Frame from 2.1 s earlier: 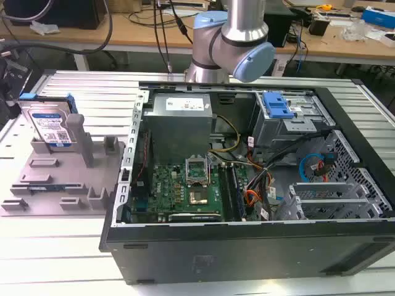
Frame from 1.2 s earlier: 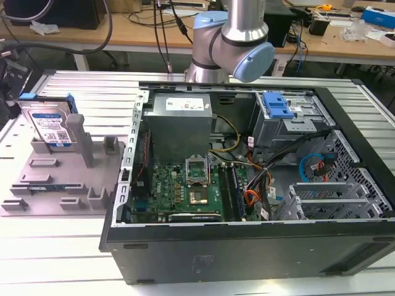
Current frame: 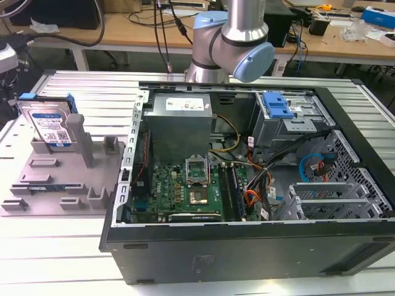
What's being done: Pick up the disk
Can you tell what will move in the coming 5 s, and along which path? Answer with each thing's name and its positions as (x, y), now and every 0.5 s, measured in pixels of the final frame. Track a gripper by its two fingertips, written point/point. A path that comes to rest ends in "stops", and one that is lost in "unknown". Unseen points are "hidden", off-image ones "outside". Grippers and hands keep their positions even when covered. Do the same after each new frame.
black robot gripper: (12, 120)/(15, 114) (12, 120)/(15, 113) (12, 120)/(16, 113) (12, 120)/(17, 112) (8, 122)/(21, 112) (4, 124)/(23, 112) (3, 127)/(22, 112) (4, 127)/(21, 112) (6, 127)/(21, 111) (9, 122)/(23, 107) (12, 116)/(25, 101)

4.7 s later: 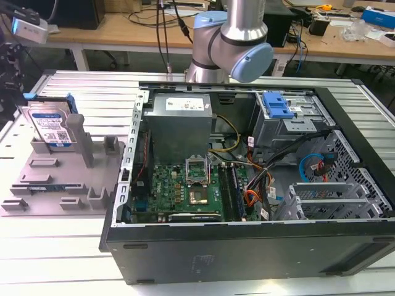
black robot gripper: (10, 120)/(23, 105) (14, 114)/(27, 99) (18, 108)/(30, 94) (23, 101)/(33, 88) (23, 101)/(34, 88) (23, 101)/(34, 89) (24, 101)/(35, 89) (25, 101)/(36, 89) (24, 102)/(34, 89) (24, 103)/(34, 91) (25, 105)/(35, 93)

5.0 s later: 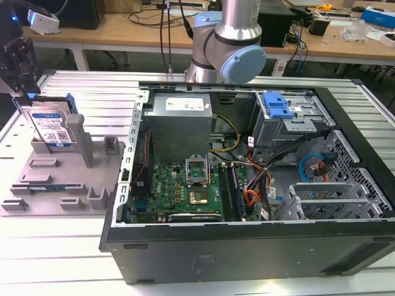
black robot gripper: (25, 105)/(35, 93) (26, 108)/(37, 96) (28, 111)/(37, 98) (28, 112)/(38, 100) (29, 114)/(39, 101) (30, 115)/(40, 103) (31, 117)/(40, 104) (31, 116)/(40, 105) stops

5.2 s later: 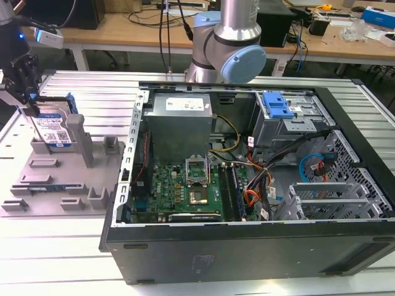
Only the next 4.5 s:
hard disk in blue caddy: (51, 124) (51, 121) (50, 119) (49, 117) (42, 100) (38, 90) (33, 78) (27, 64) (21, 50) (16, 38)
black robot gripper: (33, 116)/(38, 108) (32, 113)/(37, 105) (31, 111)/(36, 103) (30, 109)/(35, 101) (20, 89)/(25, 81) (13, 77)/(19, 69) (6, 64)/(12, 55) outside outside outside

